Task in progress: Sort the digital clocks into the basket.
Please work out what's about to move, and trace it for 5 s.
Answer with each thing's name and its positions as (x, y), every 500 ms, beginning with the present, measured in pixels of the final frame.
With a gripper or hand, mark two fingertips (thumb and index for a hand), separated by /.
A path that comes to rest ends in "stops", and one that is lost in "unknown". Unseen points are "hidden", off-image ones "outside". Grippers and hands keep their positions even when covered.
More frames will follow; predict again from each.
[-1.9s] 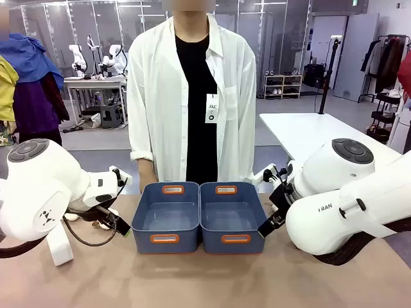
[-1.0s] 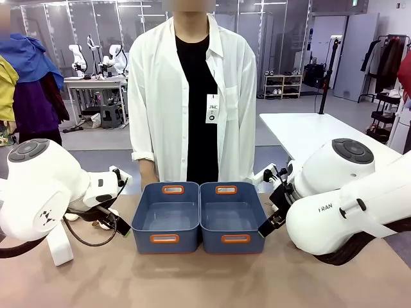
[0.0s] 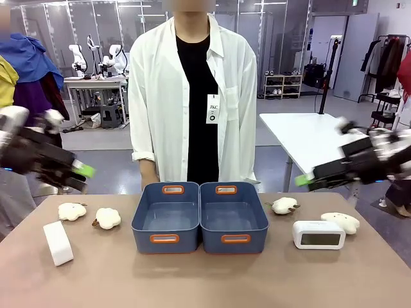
white plush toy: (284, 205) (284, 205) (284, 205) (284, 205) (282, 201) (273, 182) (250, 163) (222, 203) (222, 219) stops
hand on the left: (155, 194)/(150, 203) (157, 194)/(151, 203) (157, 194)/(152, 203) (158, 194)/(152, 203) (157, 194)/(152, 202) (158, 194)/(152, 203) (158, 194)/(152, 203) (157, 192)/(152, 200) (162, 190)/(157, 199) (169, 191)/(163, 200) (175, 191)/(170, 201)
hand on the right: outside outside outside (259, 180)/(266, 185) (287, 195)/(307, 202) (272, 178)/(288, 187) (248, 158)/(258, 171) (218, 199)/(228, 212) (216, 207)/(229, 220) (226, 204)/(238, 217) (238, 203)/(246, 213)
robot's left gripper: (86, 172)/(81, 186) outside outside outside outside outside outside (5, 189)/outside (47, 208)/(13, 225) (63, 220)/(30, 234) (74, 235)/(42, 246)
robot's right gripper: (311, 187)/(302, 180) outside outside stops

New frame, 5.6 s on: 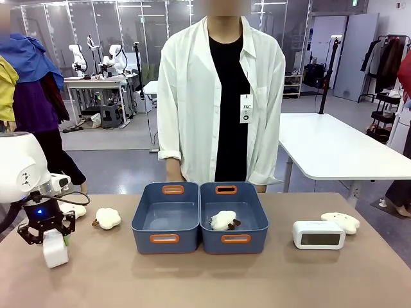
white digital clock: (55, 246) (49, 231) (44, 206) (62, 189) (128, 181) (149, 187) (160, 199) (166, 212) stops
white plush toy: (107, 218) (107, 218) (107, 218) (107, 218) (107, 218) (107, 218) (108, 218) (113, 215) (120, 205) (129, 196) (134, 195)
hand on the left: (184, 193)/(178, 202) (179, 192)/(173, 201) (168, 190)/(162, 199) (144, 188)/(138, 196) (120, 186)/(113, 190) (116, 191)/(107, 194) (116, 201)/(96, 207) (121, 212)/(106, 221) (127, 201)/(113, 210) (134, 192)/(122, 202) (139, 191)/(127, 200)
hand on the right: (253, 200)/(257, 209) (252, 201)/(256, 209) (242, 201)/(246, 209) (224, 197)/(228, 207) (221, 196)/(226, 206) (220, 196)/(225, 206) (221, 196)/(225, 206) (223, 195)/(228, 206) (223, 197)/(228, 207) outside outside
robot's left gripper: (64, 245)/(48, 250) (62, 241)/(44, 247) (56, 203)/(37, 208) (71, 187)/(57, 194) (142, 181)/(130, 187) (158, 185)/(146, 189) (172, 199)/(160, 201) (178, 208)/(159, 209) (183, 201)/(161, 203) stops

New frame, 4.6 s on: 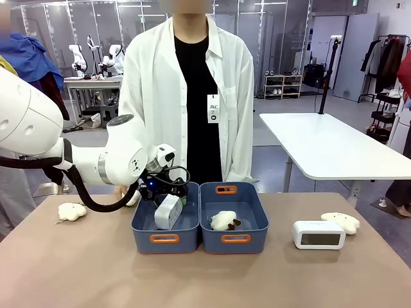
white plush toy: (131, 195) (134, 195) hidden (192, 173) (236, 207) (233, 208) stops
hand on the left: (136, 191)/(124, 201) (139, 191)/(127, 200) outside (196, 168)/(189, 181) (241, 204)/(231, 213) (232, 197)/(219, 206) (183, 181)/(178, 189) (181, 188)/(174, 198) (185, 185)/(178, 197) (165, 186)/(159, 197) (155, 190)/(148, 199)
hand on the right: outside outside outside outside (250, 198)/(255, 207) (255, 198)/(259, 206) (258, 203)/(262, 211) (256, 203)/(261, 211) (253, 202)/(258, 209) (234, 199)/(239, 208) (224, 197)/(229, 207)
robot's left gripper: (184, 203)/(160, 205) (184, 202)/(160, 205) (184, 202)/(160, 205) (184, 202)/(160, 205) (184, 202)/(160, 205) (184, 202)/(160, 205) (184, 202)/(160, 205) (176, 177)/(153, 182) (95, 163)/(78, 178) (4, 170)/outside outside

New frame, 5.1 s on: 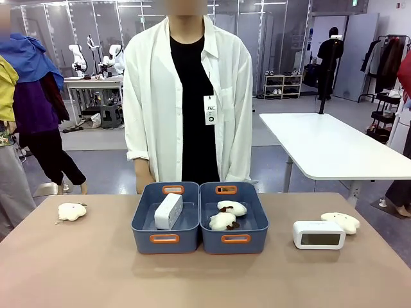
white plush toy: (341, 223) (341, 223) (341, 223) (336, 221) (313, 213) (279, 207) (227, 203) (232, 212) (231, 210) stops
hand on the left: (154, 191)/(147, 200) (155, 194)/(148, 203) (158, 193)/(152, 202) (163, 190)/(157, 200) (167, 189)/(161, 198) (169, 188)/(162, 197) (169, 187)/(162, 196) (164, 185)/(158, 194) (176, 186)/(170, 197) (186, 186)/(179, 198) (185, 186)/(179, 198)
hand on the right: (223, 197)/(227, 207) (225, 197)/(230, 207) (264, 193)/(274, 200) (309, 189)/(326, 193) (296, 200)/(312, 201) (269, 206)/(284, 208) (222, 205)/(232, 212) (217, 209)/(226, 220) (240, 198)/(246, 208) (258, 191)/(262, 200) (256, 197)/(260, 205)
robot's right gripper: outside outside outside outside outside outside outside (382, 187)/(382, 198) (366, 192)/(367, 204) (337, 197)/(348, 213) (312, 212)/(324, 229)

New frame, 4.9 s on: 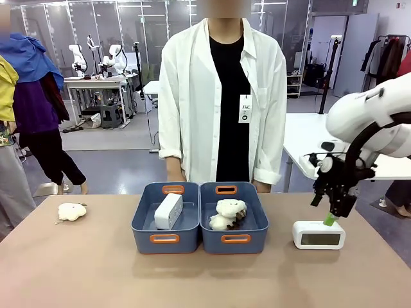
white digital clock: (319, 235) (319, 235) (319, 236) (320, 237) (302, 204) (284, 172) (267, 145) (310, 153) (398, 176) (387, 177) (339, 162)
white plush toy: (72, 211) (72, 211) (72, 211) (72, 211) (85, 203) (97, 195) (122, 183) (189, 181) (221, 202) (217, 207) (215, 206)
hand on the left: (186, 187)/(179, 198) (182, 185)/(176, 196) (157, 184)/(153, 192) (131, 183)/(130, 188) (126, 182)/(119, 191) (120, 181)/(108, 194) (131, 174)/(116, 190) (199, 171)/(190, 186) (235, 201)/(222, 210) (218, 198)/(204, 206) (175, 173)/(171, 178)
hand on the right: (256, 196)/(260, 204) (256, 200)/(260, 208) (239, 198)/(243, 207) (222, 195)/(227, 205) (224, 196)/(229, 206) (226, 196)/(231, 206) (229, 197)/(233, 207) (235, 196)/(239, 205) (241, 194)/(246, 203) (247, 195)/(251, 204) (256, 200)/(260, 209)
robot's right gripper: (314, 208)/(326, 225) (309, 226)/(322, 243) (315, 246)/(318, 250) (314, 244)/(315, 245) (329, 221)/(334, 231) (325, 182)/(328, 191) (252, 146)/(253, 154) (298, 140)/(297, 147) (408, 184)/(406, 193) (394, 181)/(393, 189) (326, 161)/(327, 167)

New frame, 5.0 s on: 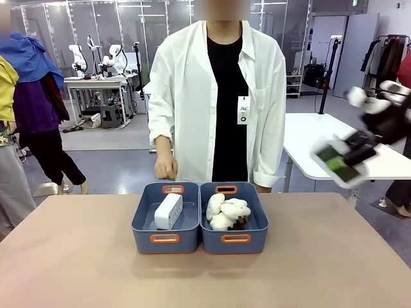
white digital clock: (339, 162) (281, 171) (223, 180) (174, 190) (166, 206) (169, 215) (171, 226) stops
hand on the left: (175, 173)/(171, 178) (171, 178)/(166, 184) (167, 182)/(161, 191) (162, 186)/(156, 196) (159, 189)/(152, 198) (156, 191)/(149, 200) (157, 191)/(150, 200) stops
hand on the right: (256, 200)/(260, 209) (254, 200)/(258, 209) (251, 201)/(256, 209) (245, 200)/(249, 209) (227, 197)/(231, 207) (224, 197)/(228, 207) (224, 197)/(229, 207) (225, 197)/(230, 207) stops
robot's right gripper: (326, 161)/(327, 167) (238, 139)/(239, 145) (192, 164)/(193, 171) (169, 192)/(169, 199) (159, 209)/(160, 217) (163, 214)/(165, 224) (165, 211)/(167, 224) (167, 208)/(169, 222) (167, 206)/(168, 220) (172, 197)/(174, 210) (169, 199)/(171, 212)

